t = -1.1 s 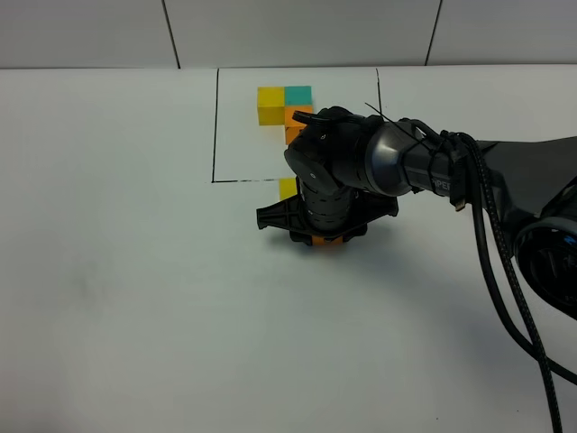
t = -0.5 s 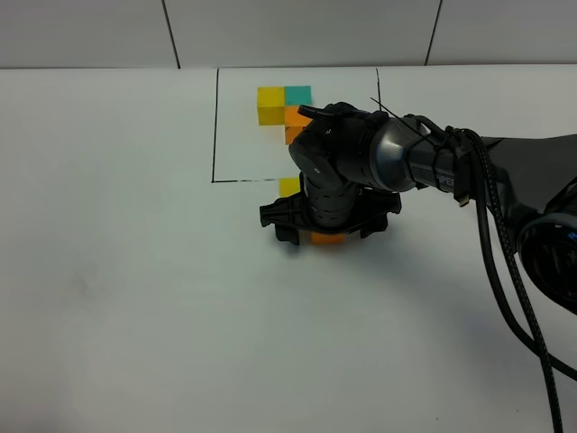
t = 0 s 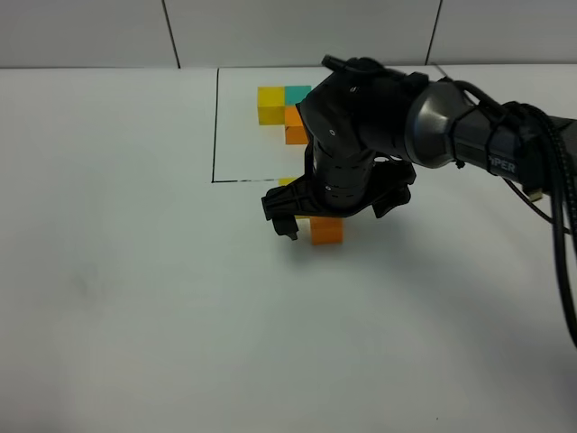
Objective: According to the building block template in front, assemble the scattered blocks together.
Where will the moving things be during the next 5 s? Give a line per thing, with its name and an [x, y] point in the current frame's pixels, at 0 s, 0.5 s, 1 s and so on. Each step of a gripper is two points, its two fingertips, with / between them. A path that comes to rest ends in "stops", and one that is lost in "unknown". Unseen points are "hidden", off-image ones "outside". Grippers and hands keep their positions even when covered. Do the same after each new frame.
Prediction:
black robot gripper: [294, 238]/[379, 216] [350, 228]/[434, 209] [429, 205]/[512, 195] [491, 189]/[575, 187] outside outside outside outside outside outside outside

